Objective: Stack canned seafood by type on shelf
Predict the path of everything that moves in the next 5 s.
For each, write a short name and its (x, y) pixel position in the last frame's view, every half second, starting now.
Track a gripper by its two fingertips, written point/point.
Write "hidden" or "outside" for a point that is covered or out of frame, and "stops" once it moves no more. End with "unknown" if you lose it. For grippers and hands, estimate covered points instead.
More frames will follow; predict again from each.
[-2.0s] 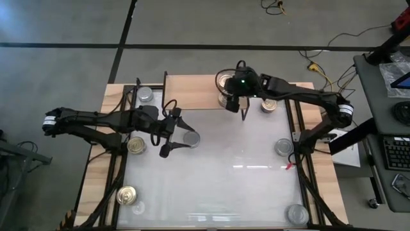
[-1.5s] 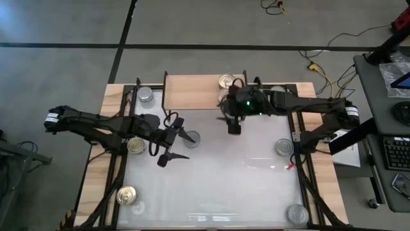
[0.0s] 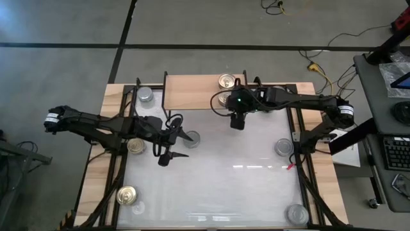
gold pull-tab can: (268, 105) (268, 105) (268, 105) (268, 105) (268, 105) (268, 105) hidden hidden (261, 126) (241, 149) (219, 159)
robot's left gripper: (193, 142)/(189, 156) (192, 142)/(190, 156) (189, 158)/(189, 170) (187, 166)/(186, 178) (185, 164)/(183, 176) (183, 163)/(181, 175) (183, 162)/(181, 174) (183, 161)/(181, 173) (182, 160)/(181, 172) (186, 161)/(184, 173) (188, 160)/(187, 172)
robot's right gripper: (227, 114)/(229, 104) (227, 143)/(226, 133) (241, 161)/(242, 151) (261, 130)/(264, 123) (267, 120)/(267, 120) (272, 112)/(272, 112) (272, 102)/(272, 102) (275, 113)/(275, 113) (266, 131)/(266, 131) (245, 153)/(245, 153) (215, 159)/(216, 158)

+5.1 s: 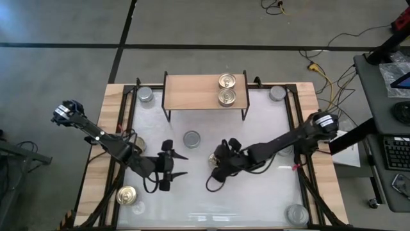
gold pull-tab can: (217, 160) (217, 161) (217, 161) (217, 161) (217, 161) (218, 162) (219, 163) (222, 166) (221, 164) (219, 160) (221, 135)
robot's left gripper: (188, 160)/(188, 173) (197, 166)/(197, 178) (198, 163)/(200, 176) (201, 161)/(204, 172) (202, 154)/(206, 164) (206, 149)/(209, 159) (208, 148)/(212, 157) (215, 149)/(219, 157) (213, 145)/(217, 154) (193, 141)/(198, 150) (189, 149)/(192, 159)
robot's right gripper: (214, 159)/(215, 157) (231, 166)/(234, 154) (238, 170)/(239, 154) (232, 167)/(232, 151) (223, 170)/(221, 154) (219, 170)/(217, 154) (219, 171)/(217, 155) (221, 173)/(219, 157) (221, 171)/(219, 155) (219, 171)/(216, 155) (218, 135)/(220, 118)

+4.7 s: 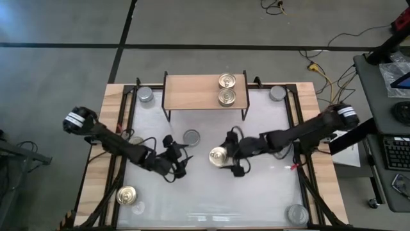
gold pull-tab can: (218, 157) (223, 116) (227, 76) stops
robot's left gripper: (189, 147)/(193, 156) (189, 150)/(193, 160) (195, 140)/(198, 150) (210, 89)/(212, 100) (227, 70)/(227, 79) (229, 68)/(229, 77) (229, 70)/(229, 79) (228, 71)/(229, 79) (227, 70)/(228, 79) (227, 69)/(228, 78) (223, 68)/(225, 76)
robot's right gripper: (218, 165)/(216, 148) (218, 101)/(223, 86) (223, 84)/(229, 71) (224, 85)/(228, 72) (224, 83)/(228, 71) (224, 84)/(229, 72) (224, 85)/(229, 73) (226, 86)/(231, 74) stops

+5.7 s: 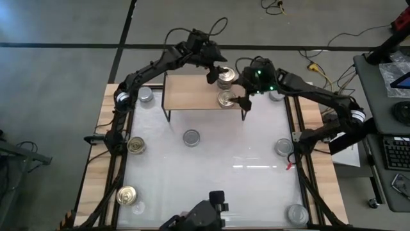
gold pull-tab can: (136, 146) (136, 146) (136, 146) (136, 146) (136, 146) (136, 146) (136, 146) (138, 146) (140, 146) hidden (172, 155)
robot's left gripper: (227, 61)/(228, 70) (221, 79)/(219, 89) (206, 98)/(203, 109) (190, 118)/(185, 128) (180, 121)/(178, 131) (154, 152)/(157, 160) (141, 147)/(144, 151) (137, 144)/(137, 144) (157, 152)/(157, 152) (153, 153)/(153, 153) (149, 151)/(149, 151)
robot's right gripper: (228, 99)/(231, 84) (226, 102)/(227, 95) (227, 100)/(228, 96) (226, 98)/(228, 93) (226, 95)/(228, 88) (227, 99)/(229, 90) (227, 115)/(227, 106) (228, 126)/(228, 117) (228, 132)/(228, 123) (223, 160)/(221, 147) (225, 173)/(222, 160)

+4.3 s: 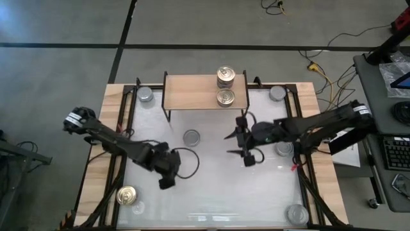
gold pull-tab can: hidden hidden (180, 157) (208, 163) (209, 163) (212, 163) (212, 163) (212, 163) (212, 161) (213, 160) (215, 159)
robot's left gripper: (173, 166)/(173, 166) (142, 152)/(142, 152) (172, 158)/(172, 158) (189, 165)/(189, 165) (201, 167)/(201, 167) (201, 166)/(201, 166) (195, 171)/(195, 171) (196, 166)/(197, 170) (202, 159)/(204, 167) (205, 154)/(206, 162) (208, 156)/(210, 163)
robot's right gripper: (226, 151)/(224, 139) (224, 171)/(221, 158) (227, 172)/(225, 160) (227, 169)/(224, 156) (220, 161)/(218, 148) (220, 171)/(218, 156) (225, 168)/(224, 154) (221, 169)/(219, 154) (217, 170)/(215, 155) stops

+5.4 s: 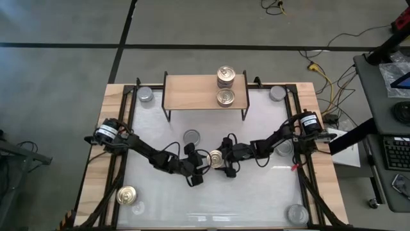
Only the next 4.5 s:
gold pull-tab can: (215, 159) (221, 139) (226, 119) (228, 102) (226, 92) stops
robot's left gripper: (208, 156)/(210, 163) (207, 156)/(209, 164) (193, 154)/(195, 162) (201, 145)/(200, 154) (209, 104)/(209, 113) (224, 85)/(225, 94) (229, 83)/(230, 91) stops
robot's right gripper: (214, 169)/(212, 153) (213, 168)/(212, 154) (219, 154)/(219, 138) (224, 105)/(228, 91) (222, 101)/(226, 88) (223, 101)/(227, 87) (223, 102)/(227, 87) (223, 102)/(227, 88) (225, 102)/(229, 88) (229, 102)/(232, 88)

